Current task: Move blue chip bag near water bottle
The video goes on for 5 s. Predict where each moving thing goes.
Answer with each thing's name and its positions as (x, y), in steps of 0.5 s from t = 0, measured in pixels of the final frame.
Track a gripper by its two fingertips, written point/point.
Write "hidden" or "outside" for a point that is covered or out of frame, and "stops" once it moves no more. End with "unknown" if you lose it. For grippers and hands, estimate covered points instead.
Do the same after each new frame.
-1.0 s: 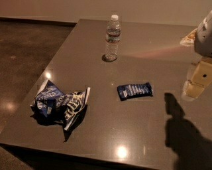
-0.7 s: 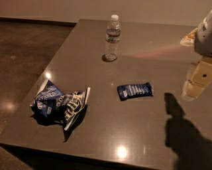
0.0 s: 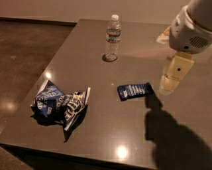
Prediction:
blue chip bag: (60, 104) (60, 104) (60, 104) (60, 104) (60, 104) (60, 104) (60, 104) (60, 104) (60, 104) (65, 96) (72, 85)
robot gripper: (164, 93)/(158, 41) (146, 98)/(141, 46) (128, 104)/(124, 52) (111, 113)/(109, 60) (94, 119)/(93, 66) (80, 123)/(80, 71) (72, 126)/(71, 75) (70, 131)/(68, 89) (69, 129)/(68, 102) (72, 114)/(72, 102) (77, 97)/(77, 91)

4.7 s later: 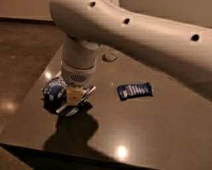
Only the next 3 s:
blue chip bag: (67, 94) (75, 81) (82, 68) (88, 65) (93, 63) (97, 61) (97, 62)
robot gripper: (74, 108)/(73, 102) (79, 92)/(79, 86) (85, 75)/(84, 71) (91, 72)/(90, 68) (97, 69)/(96, 65) (103, 68)/(101, 61) (108, 72)/(102, 53)

